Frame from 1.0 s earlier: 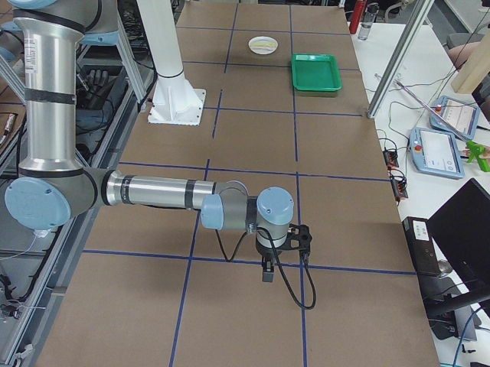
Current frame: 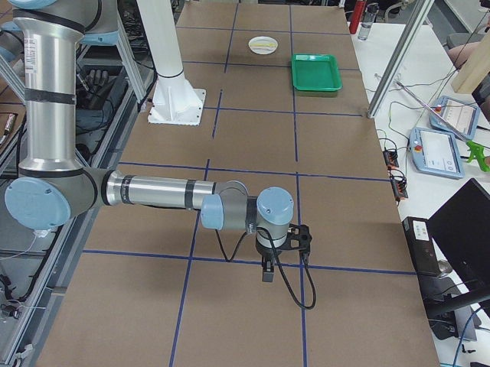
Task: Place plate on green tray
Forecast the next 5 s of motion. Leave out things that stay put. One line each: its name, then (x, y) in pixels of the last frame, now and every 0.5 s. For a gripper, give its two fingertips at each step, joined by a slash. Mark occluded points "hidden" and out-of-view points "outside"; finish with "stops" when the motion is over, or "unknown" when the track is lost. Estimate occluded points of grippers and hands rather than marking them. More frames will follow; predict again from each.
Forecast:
white plate with yellow utensil: (263, 45) (263, 45) (263, 45) (263, 45) (263, 45) (263, 46) (266, 48) (285, 55) (303, 61) (313, 66) (315, 68)
right gripper: outside (272, 9)/(272, 7) (269, 18)/(269, 16) (267, 28)/(267, 25) (264, 38)/(264, 35) (264, 40)/(264, 37) (266, 40)/(266, 38) (282, 46)/(282, 45) (298, 53)/(297, 51) (307, 57)/(306, 55) (311, 58)/(309, 56)

